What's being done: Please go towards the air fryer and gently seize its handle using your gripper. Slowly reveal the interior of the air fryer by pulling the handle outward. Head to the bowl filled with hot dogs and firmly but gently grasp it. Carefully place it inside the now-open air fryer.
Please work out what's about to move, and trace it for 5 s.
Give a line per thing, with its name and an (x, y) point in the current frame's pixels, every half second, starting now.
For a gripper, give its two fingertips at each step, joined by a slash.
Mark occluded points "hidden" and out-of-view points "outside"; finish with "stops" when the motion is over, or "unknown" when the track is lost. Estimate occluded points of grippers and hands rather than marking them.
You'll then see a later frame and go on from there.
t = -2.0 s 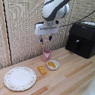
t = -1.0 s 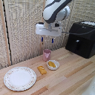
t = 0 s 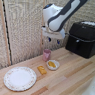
black air fryer drawer: (79, 46) (79, 46) (79, 46) (79, 46) (79, 46) (79, 46) (79, 46) (79, 46) (79, 46) (78, 46) (76, 47)
gripper: (58, 42)/(51, 41) (62, 43)/(55, 40) (67, 43)/(61, 41) (72, 44)/(66, 42) (75, 45)/(69, 42) (79, 45)/(73, 42) (80, 45)/(74, 43) (79, 46)/(75, 45) (78, 46)/(75, 45) (76, 47)/(73, 46) (74, 48)/(71, 47)

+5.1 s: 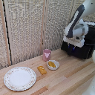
black air fryer drawer: (76, 47) (76, 48) (75, 49) (75, 49) (75, 50) (75, 50) stops
gripper: (74, 49)/(71, 47) (72, 50)/(69, 49) (70, 51)/(67, 50) (70, 52)/(67, 50) (70, 52)/(66, 51) (71, 51)/(65, 48) (71, 44)/(64, 42) (71, 43)/(63, 42) (73, 46)/(63, 46) (73, 53)/(63, 53) (69, 57)/(61, 57)

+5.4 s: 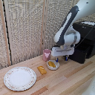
small white bowl: (53, 65) (53, 65) (54, 64) (55, 63) (55, 60) (54, 51) (53, 41) (54, 33) (59, 29) (66, 31) (70, 35)
yellow-brown hot dog: (52, 64) (52, 64) (53, 63) (54, 62) (53, 59) (53, 49) (52, 40) (53, 31) (58, 28) (65, 29) (69, 33)
gripper: (66, 59)/(59, 60) (64, 61)/(57, 62) (63, 63)/(57, 65) (61, 64)/(59, 64) (60, 59)/(60, 59) (60, 50)/(60, 51) (59, 42)/(58, 42) (59, 34)/(59, 34) (64, 30)/(64, 30) (71, 32)/(70, 32) (76, 36)/(75, 36)

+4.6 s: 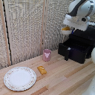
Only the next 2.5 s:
small white bowl: (67, 31) (71, 36) (71, 41) (70, 46) (70, 48) (69, 48)
yellow-brown hot dog: (66, 29) (70, 34) (71, 40) (70, 45) (69, 46) (68, 47)
gripper: (72, 33)/(71, 32) (76, 37)/(76, 37) (78, 42)/(78, 42) (76, 48)/(76, 48) (75, 49)/(75, 49) (77, 47)/(74, 46)

